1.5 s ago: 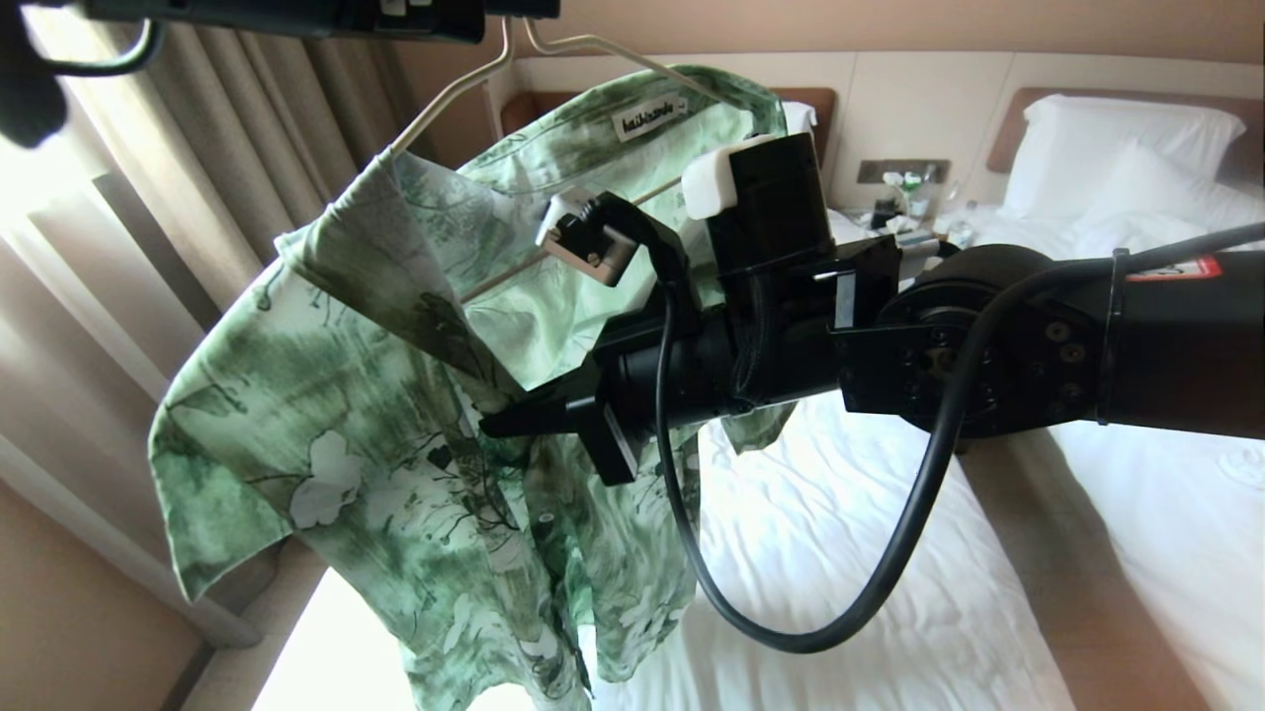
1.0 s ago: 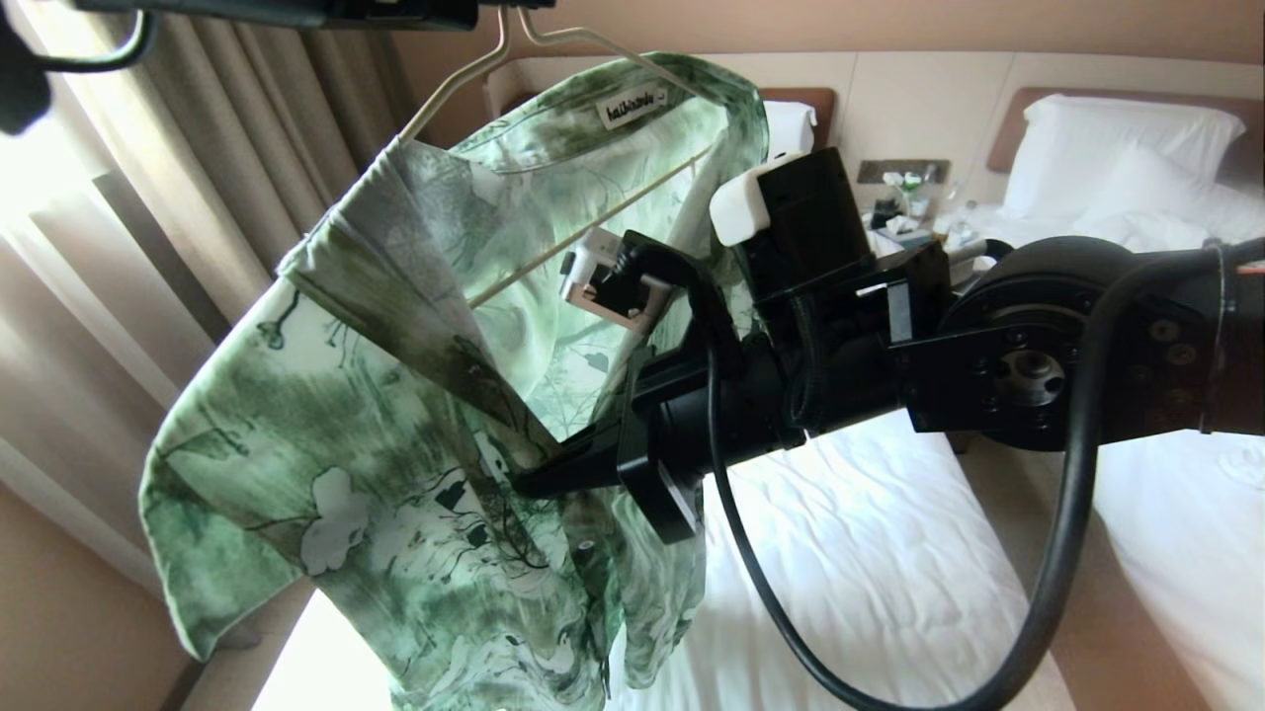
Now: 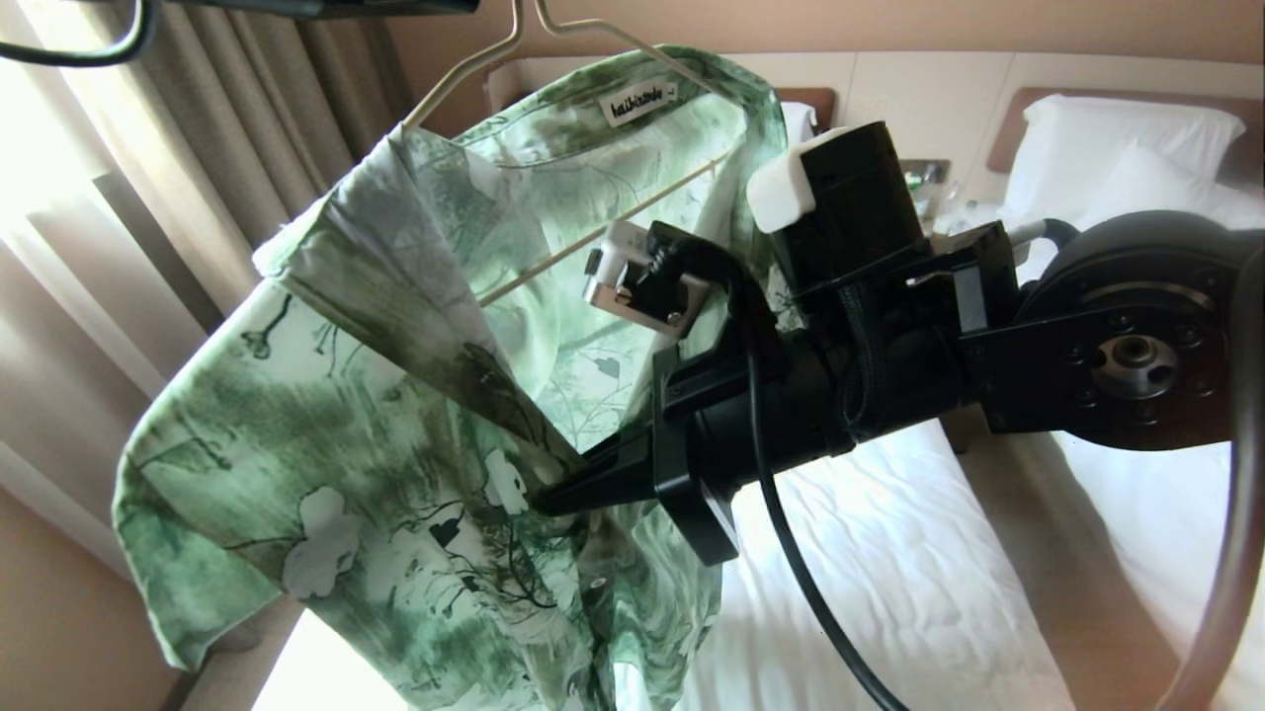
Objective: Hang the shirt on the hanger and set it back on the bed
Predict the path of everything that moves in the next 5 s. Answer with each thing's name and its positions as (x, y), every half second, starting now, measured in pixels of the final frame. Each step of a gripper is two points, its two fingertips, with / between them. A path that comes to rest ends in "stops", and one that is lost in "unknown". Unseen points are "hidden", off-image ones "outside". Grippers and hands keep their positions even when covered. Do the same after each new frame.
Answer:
green floral shirt: (455, 391) (448, 389) (441, 387) (437, 387) (468, 418) (486, 434) (487, 434) (493, 432) (543, 435) (596, 445) (624, 462)
thin metal hanger: (512, 176) (494, 169) (476, 162) (461, 159) (502, 201) (526, 222) (528, 220) (530, 219) (567, 238) (616, 269) (651, 294)
robot's left gripper: outside outside outside outside (562, 34)/(567, 34) (586, 54)/(591, 54) (586, 44)/(591, 45) (582, 39)/(587, 39) (605, 82)/(610, 82) (655, 177)/(660, 178) (682, 194)/(686, 196)
robot's right gripper: (513, 503)/(513, 500) (516, 488)/(544, 429) (629, 330)/(664, 291) (776, 132)/(786, 141) (832, 196)/(849, 194) (812, 202)/(871, 191) (744, 216)/(801, 204) (766, 206)/(768, 206) (785, 174)/(786, 174) (804, 164)/(805, 164) (796, 174)/(798, 174)

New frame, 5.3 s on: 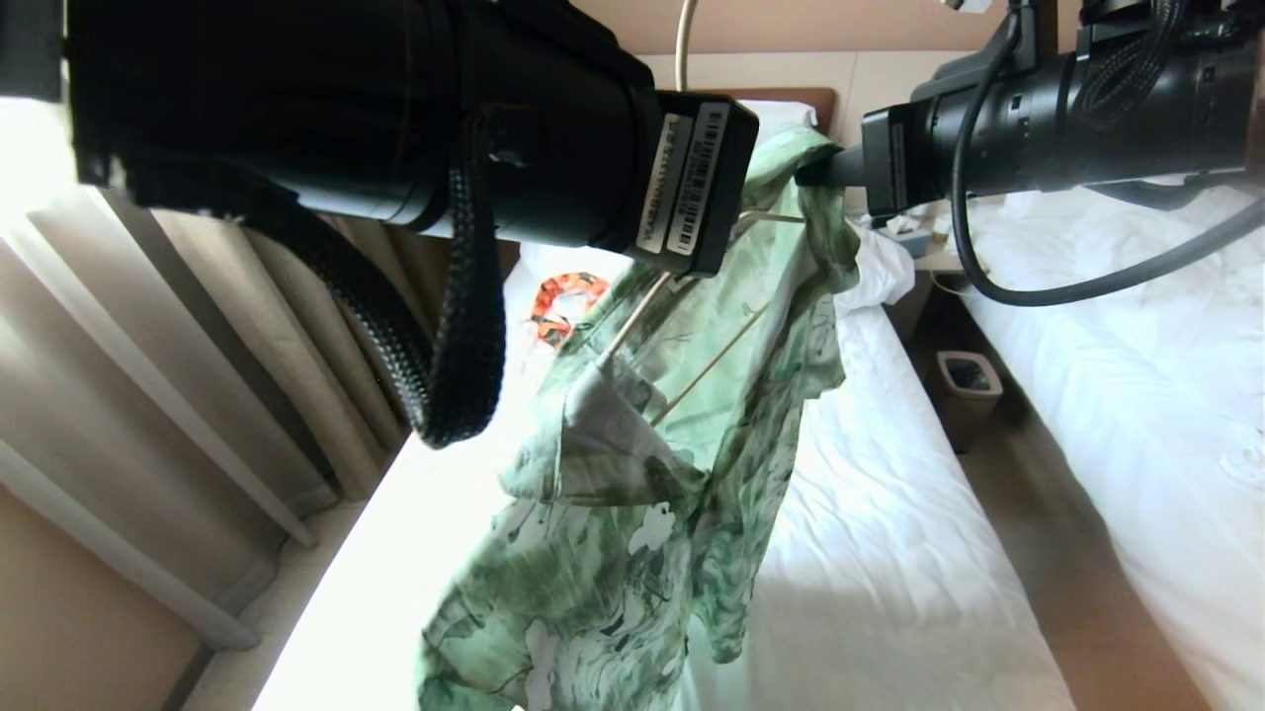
green floral shirt: (642, 474) (680, 487) (686, 480) (684, 468) (682, 456) (667, 445) (647, 444) (640, 395) (621, 336) (611, 321) (608, 327)
thin metal hanger: (676, 302) (716, 317) (720, 309) (716, 296) (712, 282) (701, 269) (670, 272) (666, 233) (638, 170) (626, 159) (620, 167)
robot's left gripper: (726, 207)/(730, 209) (778, 220)/(783, 222) (774, 228)/(779, 229) (759, 224)/(764, 226) (769, 163)/(774, 164) (750, 152)/(755, 153) (707, 186)/(711, 187) (703, 149)/(707, 153) (669, 63)/(672, 65) (661, 46)/(664, 49) (659, 48)/(662, 51)
robot's right gripper: (787, 174)/(788, 173) (783, 185)/(785, 185) (806, 181)/(807, 181) (830, 177)/(837, 175) (804, 196)/(858, 181) (898, 179)/(939, 179) (1011, 255)/(1012, 254) (1061, 395)/(1062, 394) (1141, 495)/(1142, 494) (1169, 527)/(1170, 526) (1197, 535)/(1198, 534)

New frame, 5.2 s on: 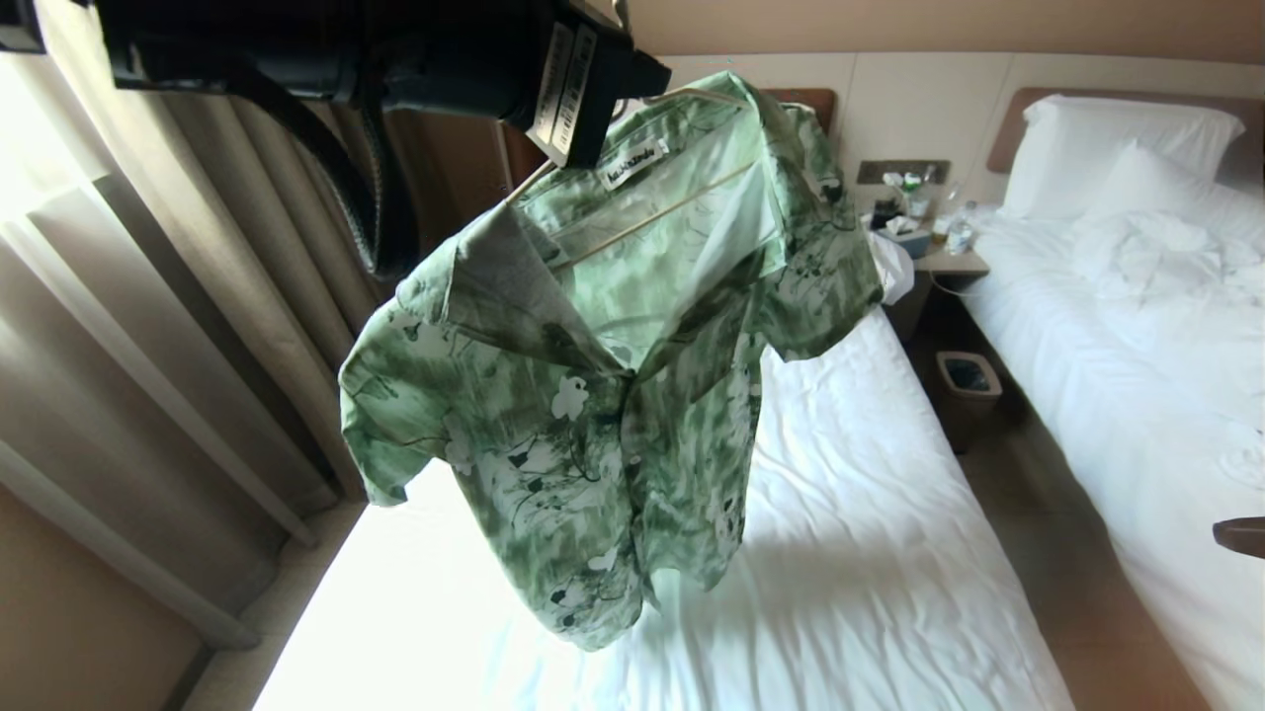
green floral shirt: (605, 344) (595, 369) (599, 397) (604, 432) (609, 447) (619, 440) (630, 435) (637, 440) (643, 448) (645, 462) (647, 476)
thin metal hanger: (619, 182) (616, 203) (627, 231) (639, 250) (646, 253) (657, 251) (666, 250) (669, 258) (671, 258) (673, 234) (675, 210)
robot's left gripper: (660, 73)/(663, 76) (664, 115)/(668, 118) (672, 113)/(675, 115) (692, 106)/(696, 107) (700, 93)/(705, 94) (737, 107)/(742, 108) (730, 88)/(736, 88) (720, 89)/(725, 90) (723, 125)/(728, 125) (710, 109)/(715, 109) (703, 79)/(708, 79)
robot's right gripper: (1209, 533)/(1210, 532) (1229, 537)/(1229, 536) (1245, 492)/(1246, 491) (1113, 288)/(1114, 288) (961, 212)/(994, 208) (833, 214)/(901, 188) (782, 233)/(844, 205) (826, 211)/(828, 211) (863, 188)/(865, 188) (870, 233)/(872, 233) (830, 292)/(832, 292)

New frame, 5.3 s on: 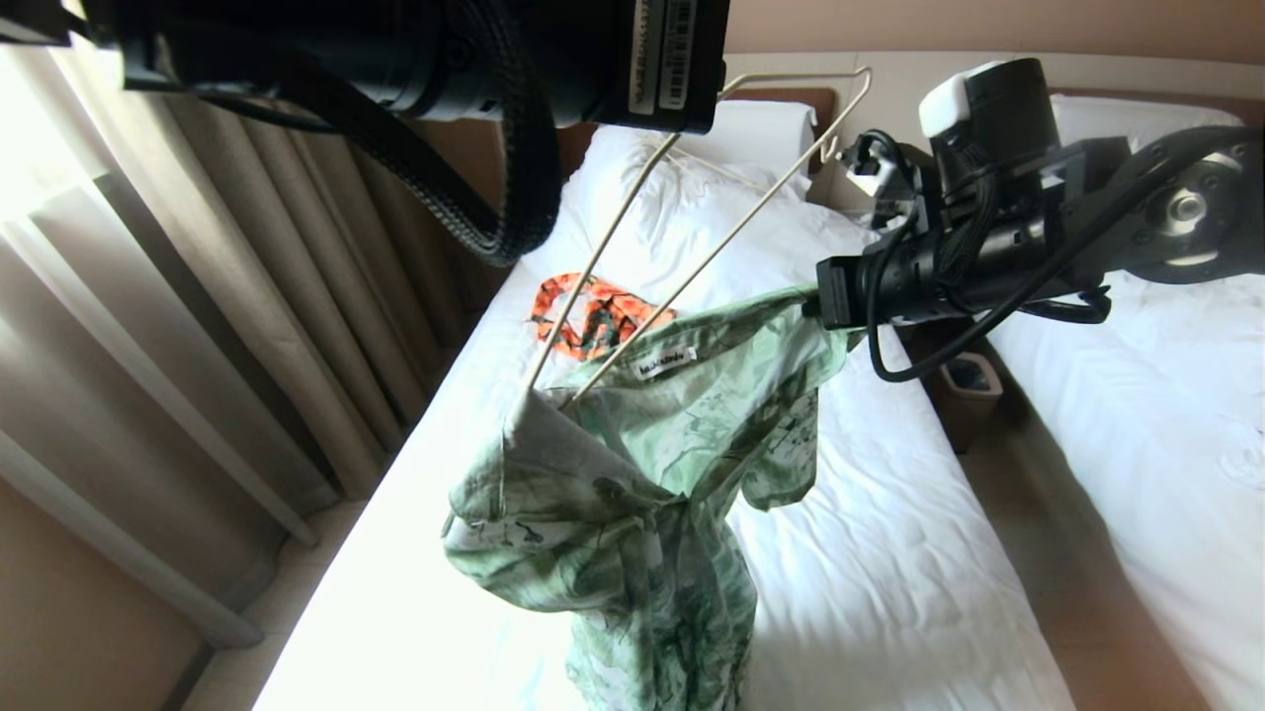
green floral shirt: (648, 484) (648, 494) (648, 503) (648, 522) (646, 558) (644, 577) stops
thin metal hanger: (676, 198) (649, 183) (621, 168) (605, 170) (611, 207) (618, 224) (624, 216) (627, 211) (627, 206) (625, 209) (622, 222)
robot's left gripper: (710, 77)/(715, 77) (698, 21)/(703, 21) outside outside (629, 113)/(633, 113) (639, 131)/(642, 132) (646, 108)/(650, 109) (645, 89)/(649, 89) (645, 86)/(649, 87) (651, 76)/(655, 76) (645, 88)/(649, 88)
robot's right gripper: (796, 309)/(798, 309) (776, 346)/(778, 346) (723, 393)/(724, 393) (724, 428)/(725, 427) (698, 418)/(744, 403) (714, 405)/(757, 392) (669, 421)/(671, 420) (601, 430)/(649, 396) (557, 450)/(629, 396) (546, 445)/(596, 409) (569, 427)/(570, 426)

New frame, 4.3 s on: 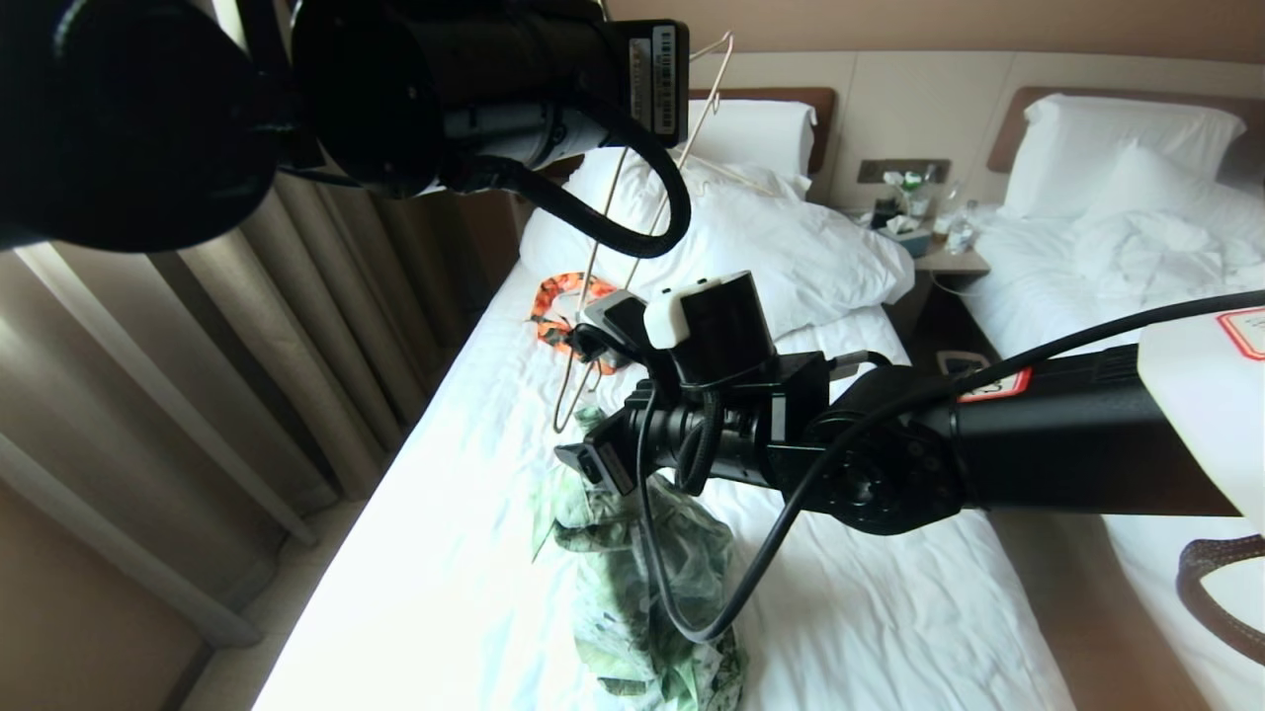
green floral shirt: (644, 577) (645, 578) (646, 580) (643, 583) (638, 587) (630, 591) (637, 587) (671, 592) (686, 609) (678, 625) (677, 638)
thin metal hanger: (627, 203) (623, 216) (620, 228) (628, 230) (642, 224) (659, 230) (670, 230) (674, 218) (669, 231) (656, 302) (655, 434)
robot's left gripper: (647, 82)/(652, 82) (649, 75)/(653, 75) (633, 95)/(637, 94) (621, 125)/(625, 123) (630, 104)/(633, 103) (652, 120)/(655, 118) (652, 98)/(655, 96) (653, 107)/(656, 105) (653, 131)/(656, 129) (647, 193)/(650, 192) (670, 377)/(672, 376)
robot's right gripper: (537, 450)/(614, 395) (566, 432)/(571, 429) (579, 435)/(580, 434) (576, 432)/(578, 431) (574, 449)/(575, 447) (565, 466)/(567, 465) (583, 478)/(584, 476) (654, 445)/(656, 443) (674, 443)/(719, 412) (794, 398)/(822, 385) (913, 371)/(914, 371)

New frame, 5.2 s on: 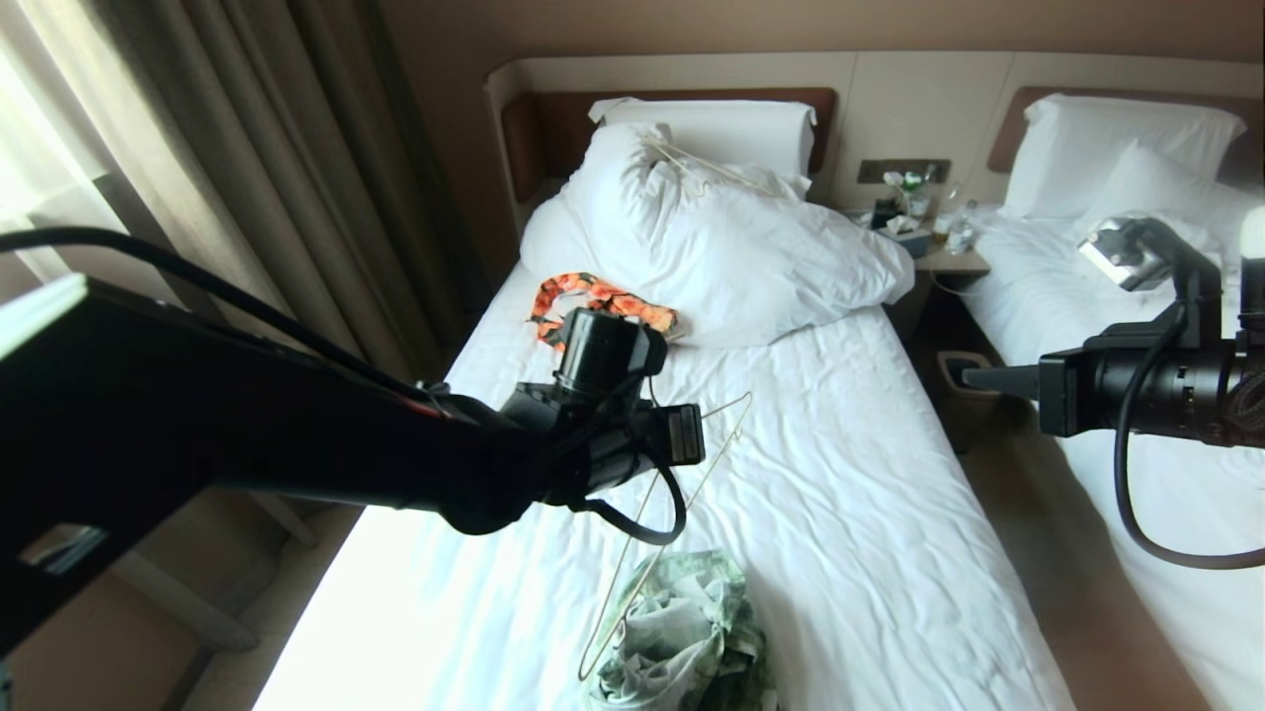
thin metal hanger: (658, 494) (655, 564) (648, 590) (642, 612) (641, 637) stops
robot's left gripper: (676, 428)/(679, 427) (682, 499)/(684, 499) (672, 518)/(674, 519) (666, 548)/(668, 548) (654, 546)/(681, 547) (628, 538)/(682, 541) (599, 494)/(600, 494) (500, 400)/(502, 400) (77, 322)/(80, 321) outside outside
robot's right gripper: (948, 378)/(949, 378) (988, 403)/(990, 403) (1001, 424)/(1003, 424) (1007, 425)/(1008, 424) (1017, 424)/(1018, 424) (1037, 424)/(1038, 424) (1073, 425)/(1074, 425) (1129, 446)/(1131, 445) (1212, 555)/(1213, 555) outside outside

